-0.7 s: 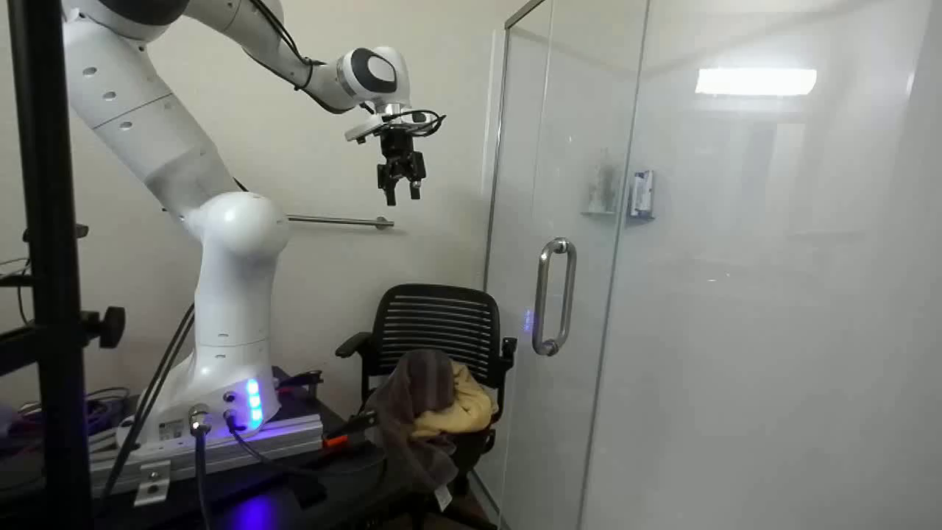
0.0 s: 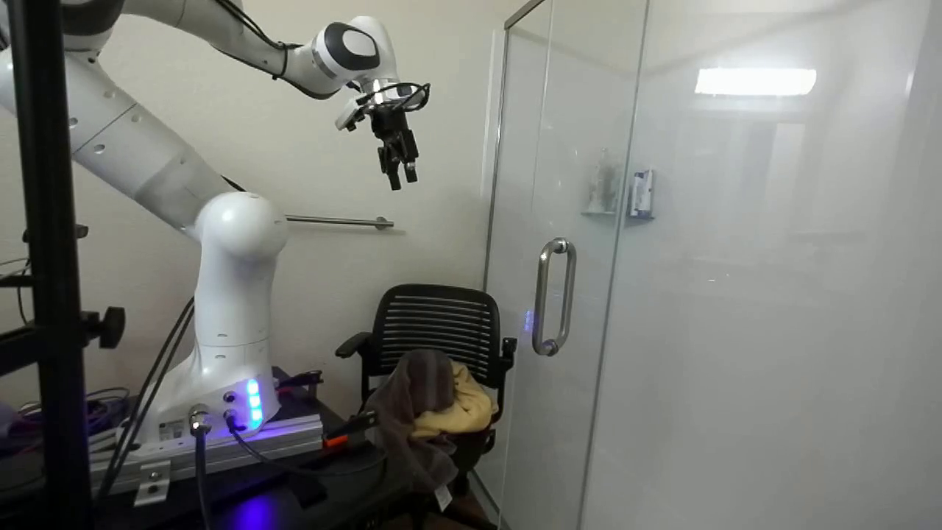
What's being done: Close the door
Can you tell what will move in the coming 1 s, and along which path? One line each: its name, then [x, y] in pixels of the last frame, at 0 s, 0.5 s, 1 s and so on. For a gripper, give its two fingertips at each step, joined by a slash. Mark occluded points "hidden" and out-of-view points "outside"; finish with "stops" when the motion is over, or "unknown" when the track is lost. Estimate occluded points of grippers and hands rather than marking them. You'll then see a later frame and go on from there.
black two-finger gripper: [396, 188]/[412, 181] [385, 158]/[390, 152] [394, 153]/[396, 149]

